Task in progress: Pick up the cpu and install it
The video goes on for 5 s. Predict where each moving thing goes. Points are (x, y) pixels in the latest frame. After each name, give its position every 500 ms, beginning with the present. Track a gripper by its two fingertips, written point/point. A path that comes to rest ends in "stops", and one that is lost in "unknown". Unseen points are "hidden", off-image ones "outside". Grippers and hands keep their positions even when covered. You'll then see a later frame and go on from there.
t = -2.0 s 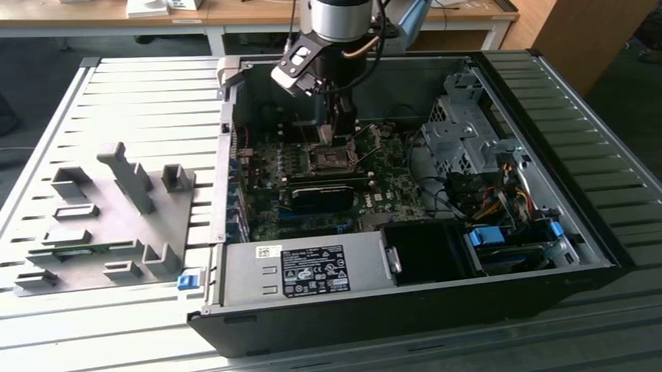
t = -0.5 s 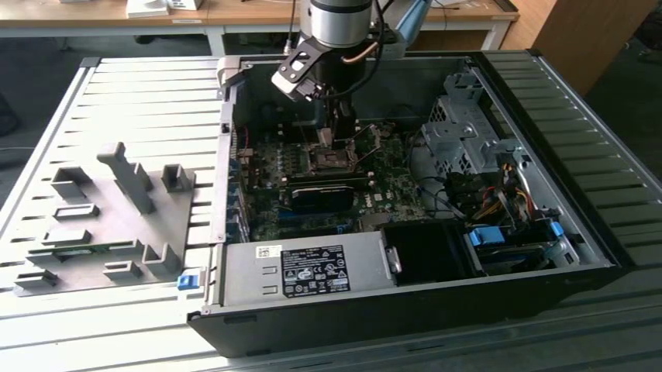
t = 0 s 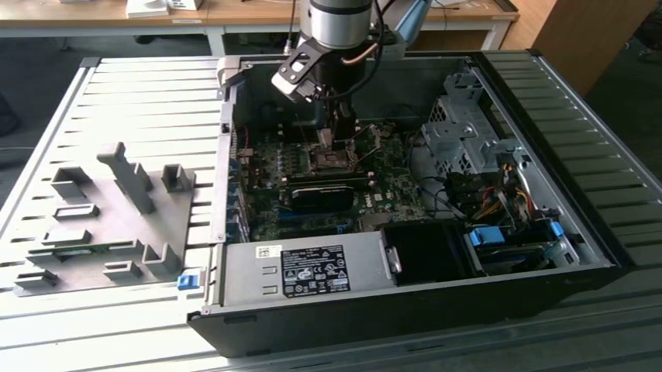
square silver CPU chip: (331, 136) (331, 137) (331, 138) (331, 139) (331, 141) (331, 143) (330, 145) (330, 147) stops
gripper: (337, 156)/(333, 138) (337, 157)/(333, 139) (337, 157)/(333, 139) (337, 158)/(332, 140) (337, 159)/(332, 142) (336, 162)/(332, 144) (336, 163)/(332, 146) (336, 164)/(332, 147) stops

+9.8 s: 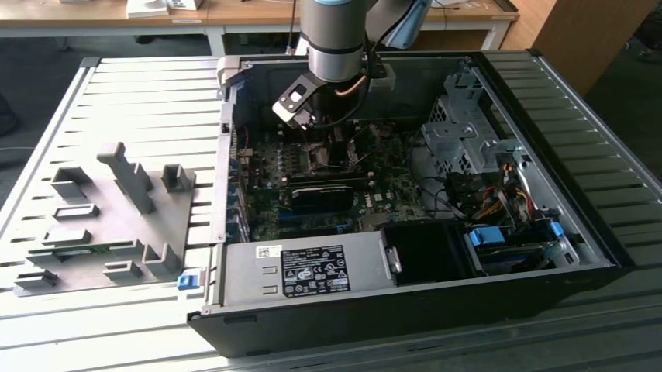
gripper: (334, 174)/(330, 153) (334, 173)/(330, 153) (334, 173)/(330, 153) (334, 173)/(330, 152) (334, 171)/(330, 151) (333, 166)/(330, 152) (332, 162)/(331, 156) (332, 158)/(332, 158) stops

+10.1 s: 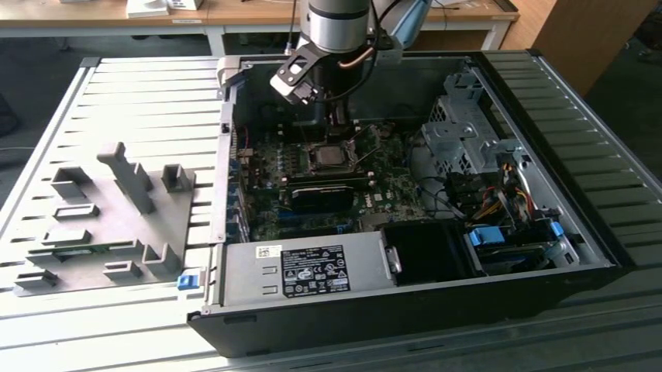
gripper: (333, 149)/(333, 149) (333, 148)/(333, 147) (333, 141)/(333, 141) (334, 140)/(334, 140) (334, 142)/(334, 142) (340, 141)/(340, 141) (342, 137)/(342, 137) (346, 136)/(346, 136) (351, 137)/(351, 137) (355, 137)/(355, 137) (361, 138)/(361, 138)

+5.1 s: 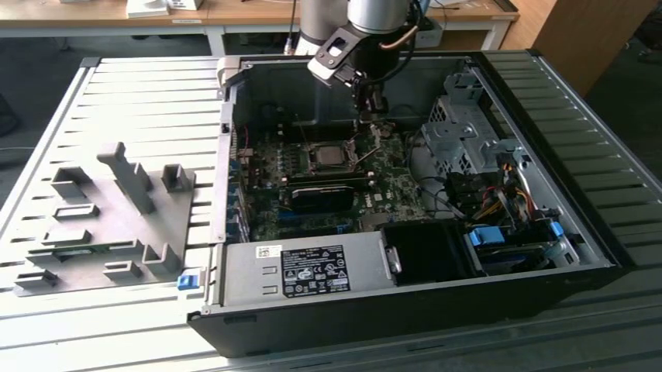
gripper: (361, 138)/(361, 138) (363, 138)/(363, 138) (367, 139)/(367, 139) (373, 138)/(373, 138) (376, 137)/(376, 137) (377, 137)/(377, 136) (380, 136)/(380, 136) (383, 136)/(383, 136) stops

